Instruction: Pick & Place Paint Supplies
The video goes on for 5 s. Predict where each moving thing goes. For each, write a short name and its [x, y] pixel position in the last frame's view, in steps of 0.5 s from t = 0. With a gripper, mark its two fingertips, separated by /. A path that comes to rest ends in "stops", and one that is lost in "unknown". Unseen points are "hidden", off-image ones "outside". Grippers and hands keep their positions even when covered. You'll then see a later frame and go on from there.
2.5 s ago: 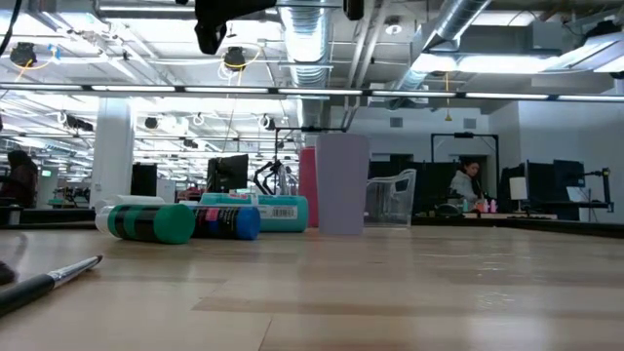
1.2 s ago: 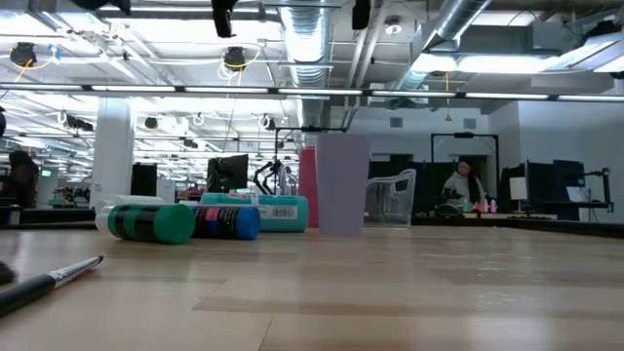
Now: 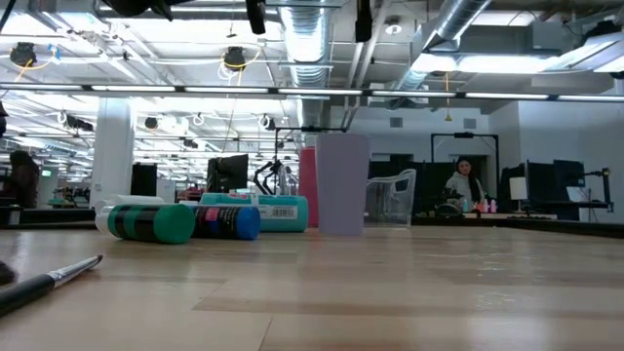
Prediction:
thin black paintbrush: hidden hidden hidden hidden [324, 41] [342, 94] [340, 127] hidden hidden hidden hidden
robot's left gripper: outside outside outside outside [314, 16]/[314, 16] [351, 72]/[351, 72] [344, 108]/[344, 108] [339, 120]/[343, 118] [336, 98]/[343, 93] [310, 77]/[317, 70] [255, 118]/[261, 114]
robot's right gripper: outside outside outside outside/[304, 11] [365, 1]/[377, 37] [413, 25]/[421, 54] [411, 26]/[417, 53] stops

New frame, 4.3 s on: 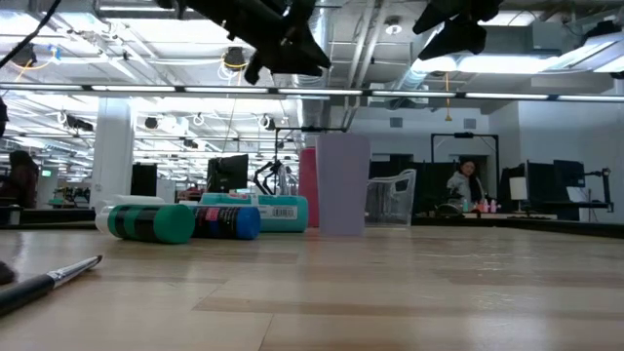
robot's left gripper: [324, 71]/[330, 65] [275, 101]/[281, 96] [212, 154]/[221, 152] [161, 181]/[173, 182] [136, 179]/[163, 185] [136, 184]/[165, 187] [130, 193]/[160, 198] [133, 194]/[157, 199] [152, 198]/[163, 199] [141, 179]/[141, 179] [99, 181]/[99, 181]
robot's right gripper: [413, 33]/[419, 58] [412, 33]/[418, 58] [408, 27]/[414, 53] [407, 27]/[414, 53] [408, 24]/[414, 52] [413, 14]/[417, 45] stops

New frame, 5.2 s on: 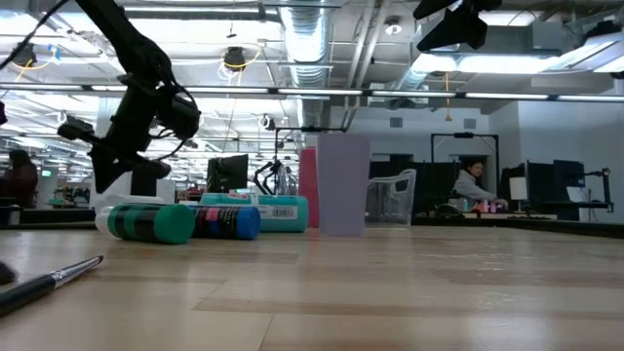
white paint bottle: [132, 210] [147, 210] [151, 210] [151, 210] [153, 210] [155, 210] [159, 210] [165, 209] [170, 201] [179, 165] [163, 124]
robot's left gripper: [101, 193]/[101, 193] [130, 208]/[130, 208] [179, 179]/[179, 179] [155, 188]/[172, 187] [141, 199]/[172, 197] [141, 209]/[169, 208] [147, 219]/[166, 218] [145, 225]/[174, 223] [151, 224]/[174, 223] [155, 189]/[173, 183] [147, 148]/[152, 125]
robot's right gripper: [413, 19]/[417, 48] [413, 19]/[417, 49] [411, 20]/[416, 49] [412, 19]/[417, 48] [412, 19]/[417, 48] [414, 16]/[418, 47] [415, 13]/[418, 45] [415, 12]/[419, 44] [419, 6]/[420, 40] outside/[407, 30] outside

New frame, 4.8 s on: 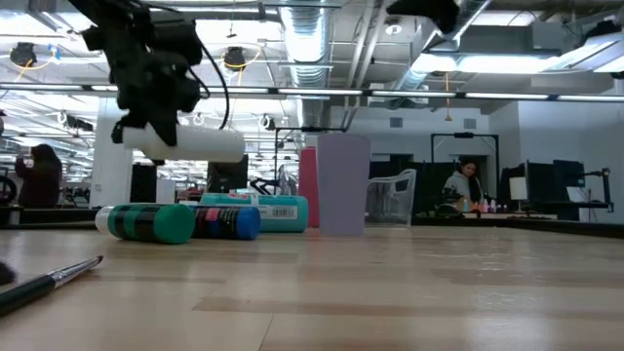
white paint bottle: [185, 143] [131, 95] [124, 53] [138, 29] [153, 10] [164, 2] [171, 0] [191, 0] [203, 0] hidden hidden
robot's left gripper: [163, 163]/[173, 148] [96, 124]/[87, 88] [89, 90]/[69, 40] [106, 67]/[86, 11] [136, 40]/outside [148, 32]/outside [153, 30]/outside outside outside outside outside
robot's right gripper: outside/[383, 8] outside/[294, 6] outside/[233, 20] outside/[234, 31] outside/[234, 29] outside/[235, 24] outside/[233, 17] outside/[241, 29] outside outside outside

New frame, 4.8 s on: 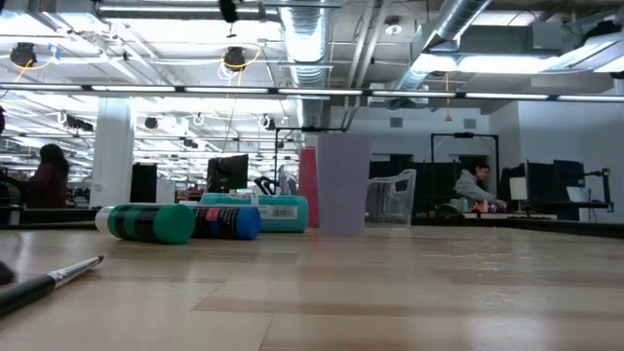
robot's right gripper: outside outside outside outside outside outside outside outside outside/[360, 1] outside outside

